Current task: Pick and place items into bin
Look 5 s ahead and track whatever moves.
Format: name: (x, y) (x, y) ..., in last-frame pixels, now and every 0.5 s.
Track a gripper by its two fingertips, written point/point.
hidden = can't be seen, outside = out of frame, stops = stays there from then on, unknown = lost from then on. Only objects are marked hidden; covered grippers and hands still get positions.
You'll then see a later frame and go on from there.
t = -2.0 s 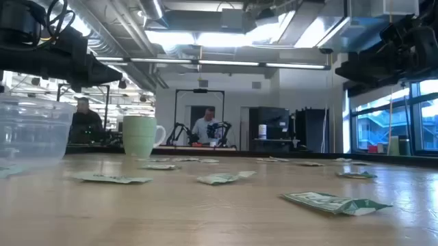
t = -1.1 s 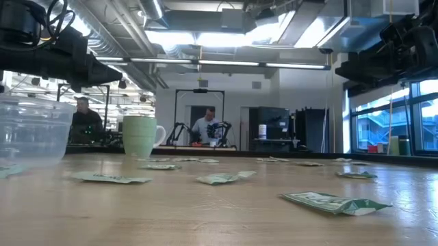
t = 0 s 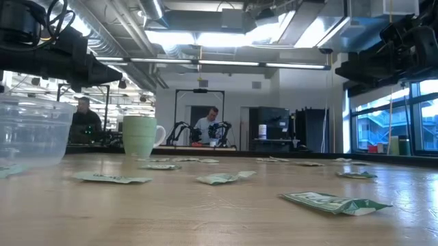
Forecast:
robot's left gripper: (121, 78)/(122, 77) (121, 78)/(122, 77) (121, 78)/(122, 77) (121, 78)/(122, 77) (121, 78)/(122, 77) (121, 78)/(122, 77) (121, 78)/(122, 77) (121, 78)/(122, 77) (122, 76)/(122, 74) (130, 35)/(126, 29) (142, 44)/(131, 40)

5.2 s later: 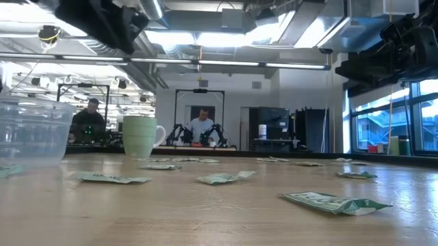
green and white packet: (8, 171) (8, 171) (8, 171) (10, 171) (15, 164) (59, 91) (80, 67) (64, 89) (47, 108) (41, 128) (34, 148)
robot's left gripper: (129, 54)/(114, 49) (62, 100)/(44, 97) (51, 147)/(25, 149) (28, 174)/(4, 177) (22, 171)/(21, 171) (89, 70)/(89, 70) (97, 57)/(97, 57) (68, 97)/(68, 97) (62, 103)/(61, 103) (70, 110)/(66, 110) (106, 72)/(103, 71)

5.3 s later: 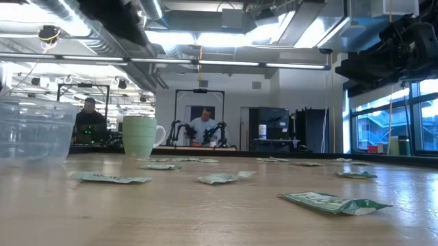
green and white packet: (110, 178) (110, 178) (110, 178) (113, 178) (116, 179) (112, 178) (129, 50) (73, 81) (47, 93) (27, 118) (19, 156)
robot's left gripper: (147, 45)/(144, 41) (157, 96)/(150, 94) (120, 152)/(106, 152) (106, 189)/(92, 192) (101, 198)/(97, 199) (103, 177)/(103, 177) (128, 45)/(128, 45) (75, 80)/(75, 79) (63, 78)/(63, 78) (38, 110)/(38, 110) (41, 110)/(41, 110)

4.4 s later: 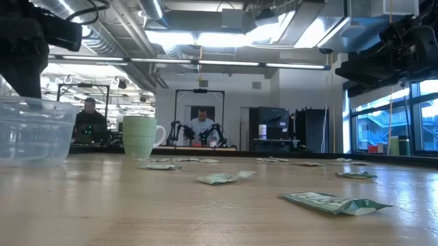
green and white packet: (29, 109) (19, 156) stops
green and white packet: (153, 159) (153, 159) (153, 159) (153, 159) (153, 159) (153, 159) (153, 149) (140, 107) (93, 79) (64, 96) (35, 113)
robot's left gripper: (38, 110)/(38, 110) (41, 110)/(41, 110) (66, 85)/(66, 84) (136, 88)/(136, 86) (165, 133)/(166, 134) (158, 159)/(158, 160) (155, 157)/(155, 157) (151, 100)/(151, 99) (90, 82)/(90, 82) (62, 84)/(62, 84) (39, 111)/(39, 111)

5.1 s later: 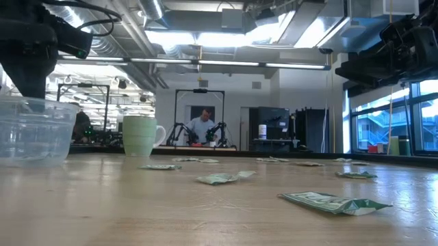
green and white packet: (31, 115) (32, 155) stops
green and white packet: (186, 159) (186, 159) (186, 159) (186, 159) (186, 159) (186, 159) (184, 154) (173, 108) (107, 66) (57, 82) (23, 109)
robot's left gripper: (40, 111)/(40, 111) (44, 99)/(44, 98) (131, 77)/(132, 75) (179, 118)/(181, 118) (185, 153)/(187, 154) (183, 158)/(184, 158) (184, 153)/(184, 153) (177, 108)/(177, 108) (111, 66)/(111, 66) (65, 67)/(65, 67) (29, 102)/(29, 102)

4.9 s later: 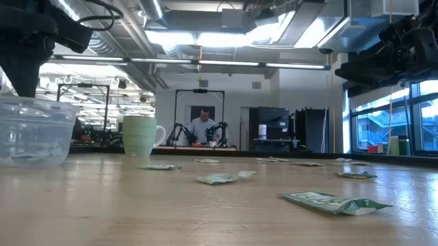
green and white packet: (23, 104) (26, 140) stops
crumpled green and white packet: (225, 178) (225, 178) (225, 178) (225, 178) (225, 178) (225, 178) (225, 178) (226, 179) (223, 179) (210, 114) (178, 60)
robot's left gripper: (28, 102)/(28, 102) (34, 101)/(34, 101) (84, 65)/(86, 63) (170, 75)/(171, 72) (215, 105)/(211, 100) (236, 137)/(228, 134) (238, 156)/(231, 156) (233, 179)/(226, 180) (226, 184)/(224, 184) (222, 117)/(222, 117) (166, 61)/(166, 61)

